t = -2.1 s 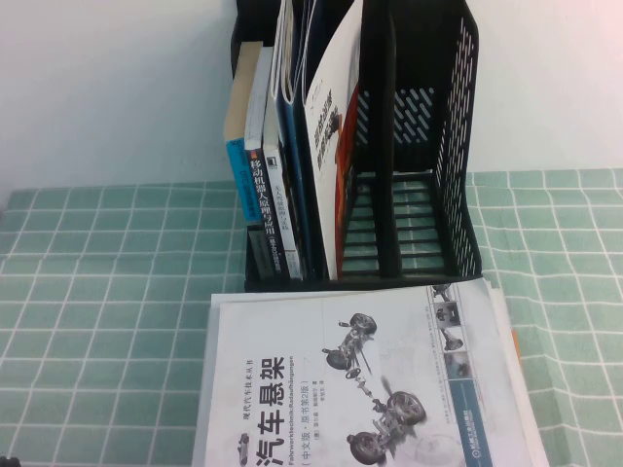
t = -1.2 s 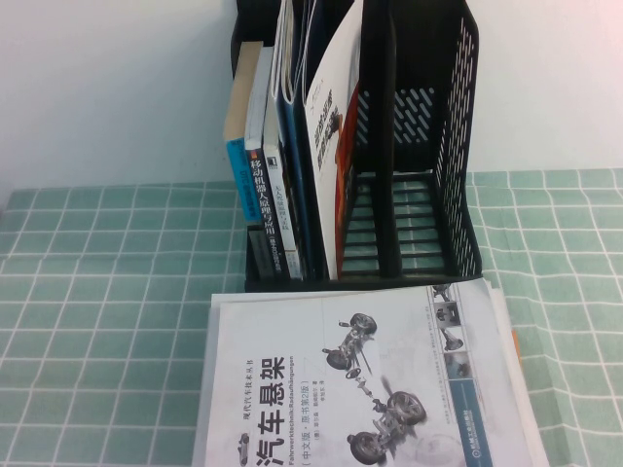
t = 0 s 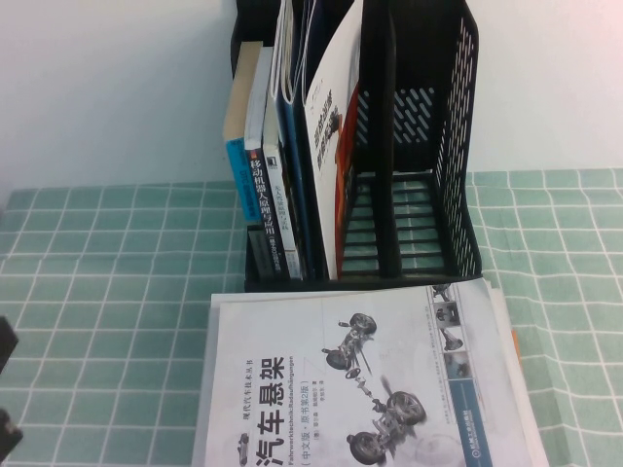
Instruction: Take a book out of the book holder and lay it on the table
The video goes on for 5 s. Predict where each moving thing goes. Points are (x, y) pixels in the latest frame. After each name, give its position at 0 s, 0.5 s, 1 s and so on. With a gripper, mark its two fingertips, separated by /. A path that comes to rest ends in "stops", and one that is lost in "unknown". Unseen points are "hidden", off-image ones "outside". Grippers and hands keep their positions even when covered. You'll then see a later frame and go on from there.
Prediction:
white and red booklet with robot arm cover: (334, 141) (334, 141) (334, 141) (334, 141) (333, 140) (332, 139) (332, 139) (332, 138) (342, 134) (343, 138) (362, 112)
robot's left gripper: (10, 329)/(10, 329) (71, 122)/(71, 122) (267, 103)/(267, 103) (323, 95)/(323, 95) (302, 89)/(302, 89) (306, 89)/(306, 89) (306, 89)/(306, 89) (306, 89)/(307, 89) (308, 89)/(308, 89) (349, 94)/(349, 93) (323, 11)/(323, 11)
robot's right gripper: outside outside outside (565, 247)/(565, 247) (443, 217)/(444, 217) (339, 199)/(368, 170) (318, 191)/(349, 167) (306, 189)/(339, 166) (319, 188)/(344, 171) (340, 135)/(341, 135) (376, 108)/(377, 107)

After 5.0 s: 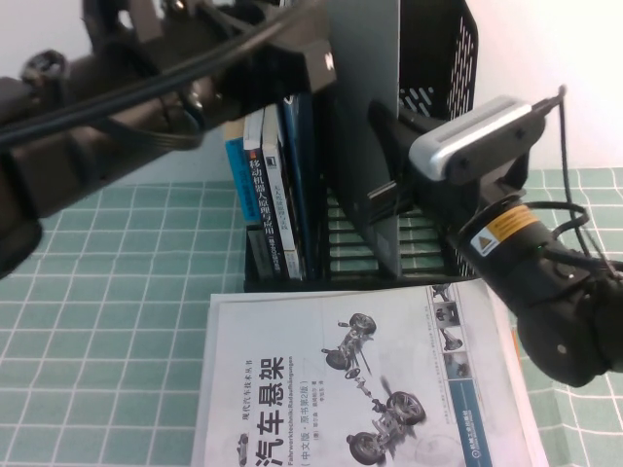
white and red booklet with robot arm cover: (362, 112) (357, 165) (352, 218) (350, 270) (360, 317) (366, 355) (368, 341) (366, 349) (365, 356) stops
robot's left gripper: (323, 11)/(323, 11) outside (169, 106)/(169, 106) (207, 264)/(207, 264) (230, 279)/(230, 279) (237, 284)/(237, 284) (238, 284)/(238, 284) (245, 288)/(245, 288) (259, 299)/(259, 299) (218, 275)/(218, 275) (110, 246)/(110, 246)
robot's right gripper: (376, 108)/(377, 107) outside (485, 50)/(485, 49) (366, 230)/(367, 229) (338, 336)/(338, 335) (353, 431)/(353, 430) (334, 407)/(335, 405) (305, 460)/(312, 395) (292, 214)/(293, 207) outside outside

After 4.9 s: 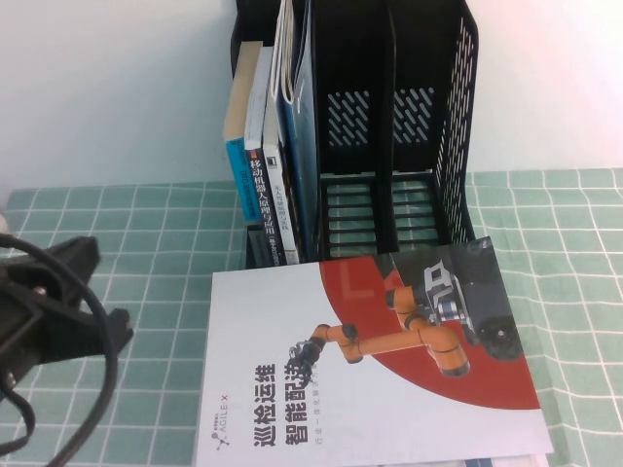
robot's left gripper: (109, 245)/(109, 245) (291, 328)/(291, 328) (221, 440)/(221, 440) (188, 258)/(188, 258) (135, 235)/(135, 235) outside outside outside stops

